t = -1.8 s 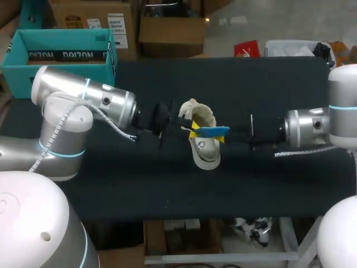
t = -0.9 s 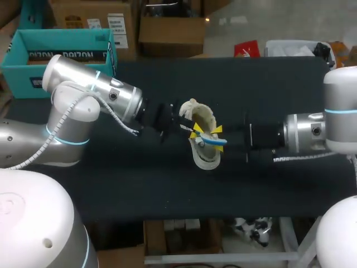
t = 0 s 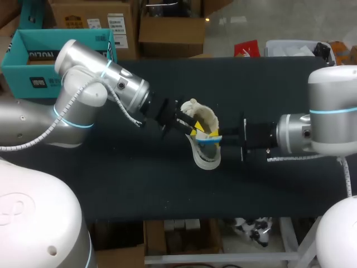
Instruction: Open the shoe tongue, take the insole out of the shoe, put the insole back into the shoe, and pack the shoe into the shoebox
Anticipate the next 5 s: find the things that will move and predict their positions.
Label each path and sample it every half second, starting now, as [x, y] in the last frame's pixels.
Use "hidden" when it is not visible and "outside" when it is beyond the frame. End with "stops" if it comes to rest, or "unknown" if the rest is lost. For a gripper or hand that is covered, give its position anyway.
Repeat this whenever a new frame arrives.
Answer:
white insole with blue underside: [204, 135] [202, 135] [203, 136] [205, 136] [208, 136] [210, 137] [211, 138] [210, 137] [209, 134] [210, 134] [211, 136]
robot's left gripper: [199, 130] [197, 129] [197, 127] [198, 133] [201, 137] [203, 138] [205, 140] [203, 140] [201, 135] [202, 136] [205, 141]
robot's right gripper: [213, 140] [209, 140] [208, 138] [213, 139] [214, 139] [220, 140] [225, 141] [222, 138] [220, 136] [221, 136] [223, 137]

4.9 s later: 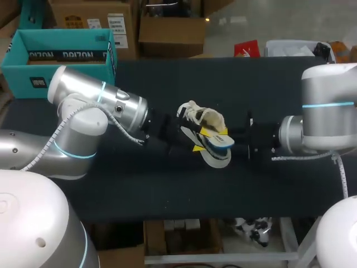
robot's left gripper: [203, 140] [208, 142] [208, 142] [206, 140] [203, 138] [208, 140] [209, 140] [209, 140] [207, 140] [205, 139] [197, 130]
robot's right gripper: [223, 137] [223, 138] [228, 143] [226, 141] [223, 138] [223, 138] [226, 141] [227, 143] [225, 140] [223, 141] [226, 147]

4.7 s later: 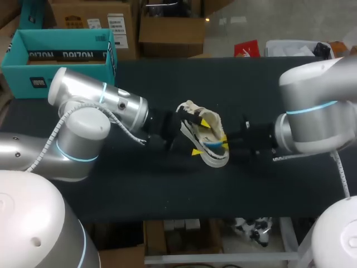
robot's left gripper: [202, 137] [193, 125] [186, 123] [187, 116] [186, 117] [186, 117] [181, 122] [177, 127] [176, 128] [179, 128] [180, 128]
robot's right gripper: [224, 144] [228, 147] [220, 144] [215, 148] [214, 152] [219, 143] [236, 134] [242, 126] [262, 113] [262, 109] [263, 110]

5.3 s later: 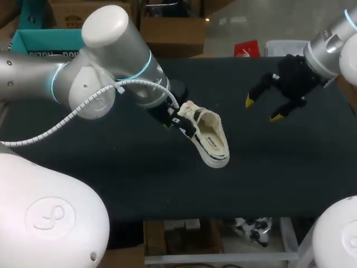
black and white canvas sneaker: [204, 133] [204, 133] [204, 133] [204, 133] [203, 133] [194, 124] [168, 91] [137, 70] [104, 52] [71, 41] [49, 35]
white insole with blue underside: [205, 135] [205, 135] [205, 135] [205, 135] [204, 135] [194, 127] [166, 94] [134, 74] [100, 56] [67, 45] [45, 39]
robot's left gripper: [180, 128] [183, 129] [192, 131] [196, 131] [195, 130] [188, 117] [159, 82] [128, 60] [89, 34] [48, 17] [26, 12]
robot's right gripper: [263, 110] [269, 103] [273, 109] [273, 107] [272, 107] [273, 107] [271, 104] [261, 98] [259, 96] [255, 97] [253, 90]

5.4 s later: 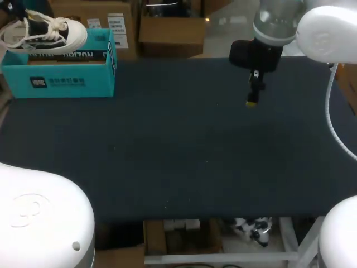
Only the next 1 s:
black and white canvas sneaker: [44, 35] [53, 47] [65, 61]
white insole with blue underside: [40, 39] [50, 51] [62, 65]
robot's left gripper: [28, 16] [41, 31] [55, 48]

